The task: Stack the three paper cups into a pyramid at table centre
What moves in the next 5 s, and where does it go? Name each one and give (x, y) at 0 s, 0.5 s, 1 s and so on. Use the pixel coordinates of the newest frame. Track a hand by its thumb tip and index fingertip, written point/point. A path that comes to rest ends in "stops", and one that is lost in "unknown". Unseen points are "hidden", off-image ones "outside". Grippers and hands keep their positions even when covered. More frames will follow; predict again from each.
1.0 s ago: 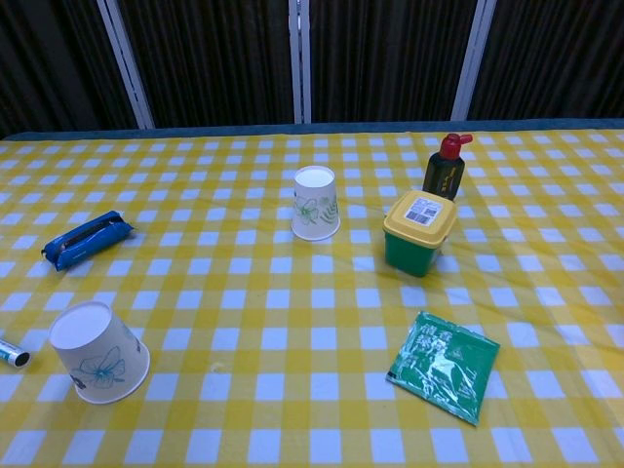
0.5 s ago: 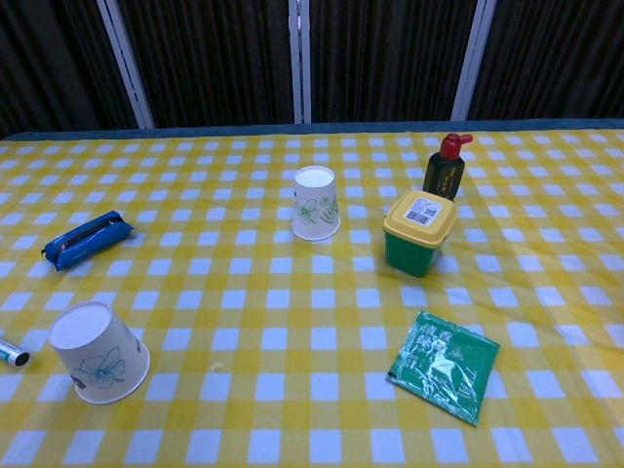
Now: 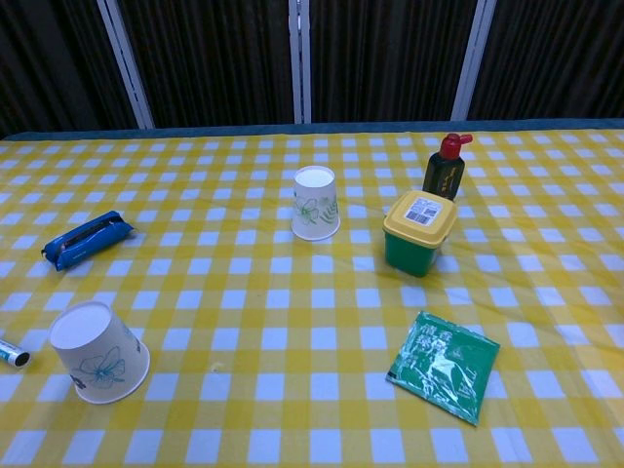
white paper cup with blue flower: (99, 352) (99, 352) (104, 350) (112, 340) (160, 250) (225, 184) (252, 171) (265, 193) (270, 202) stops
left robot hand: outside (0, 339)/(78, 277) (59, 346)/(124, 292) (77, 344)/(132, 301) (131, 252)/(176, 213) (204, 183)/(239, 150) (235, 169)/(263, 131) (247, 190)/(269, 136) (213, 194)/(237, 124) (85, 204)/(104, 104) outside

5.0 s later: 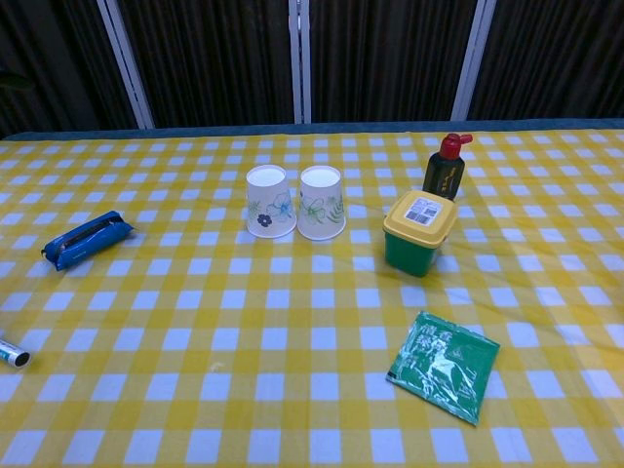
white paper cup with fern and dark flower: hidden hidden hidden (622, 282) (591, 216) (451, 132) (306, 126) (283, 138) (285, 147) (300, 145) (303, 148)
right robot hand: outside outside outside outside outside (463, 129)/(440, 96) (311, 123)/(295, 92) (288, 134)/(273, 103) (289, 143)/(274, 113) (302, 142)/(284, 106) (305, 139)/(278, 90)

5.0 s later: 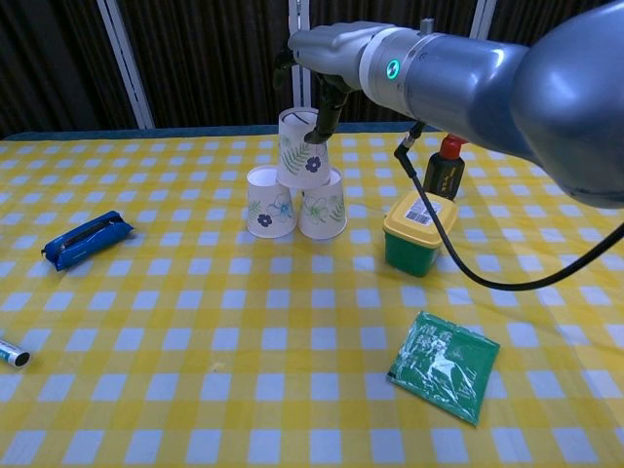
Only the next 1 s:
right robot hand: (305, 139)/(278, 90) (421, 122)/(384, 49) outside

